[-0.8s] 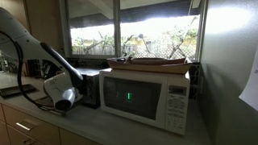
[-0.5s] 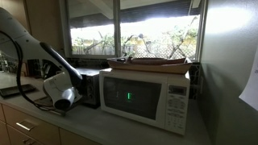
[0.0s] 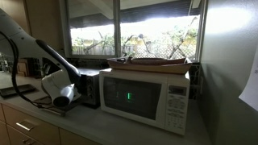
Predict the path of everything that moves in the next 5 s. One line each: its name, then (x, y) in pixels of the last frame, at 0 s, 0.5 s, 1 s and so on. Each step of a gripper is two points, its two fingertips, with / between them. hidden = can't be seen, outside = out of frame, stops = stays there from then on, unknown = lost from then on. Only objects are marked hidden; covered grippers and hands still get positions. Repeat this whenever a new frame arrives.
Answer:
gripper: (71, 85)/(72, 74) (69, 86)/(72, 75) (67, 89)/(71, 78) (66, 89)/(70, 79) (68, 82)/(70, 71) (68, 84)/(70, 73) (70, 83)/(70, 73) (66, 83)/(65, 73) (68, 84)/(64, 74) (72, 86)/(65, 78) (75, 85)/(67, 79)

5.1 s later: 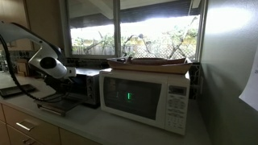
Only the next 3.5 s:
gripper: (75, 85)/(67, 79) (76, 86)/(67, 82) (76, 91)/(67, 89) (78, 94)/(69, 92) (69, 90)/(61, 86) (63, 77)/(55, 71) (65, 67)/(55, 63) (63, 61)/(53, 58)

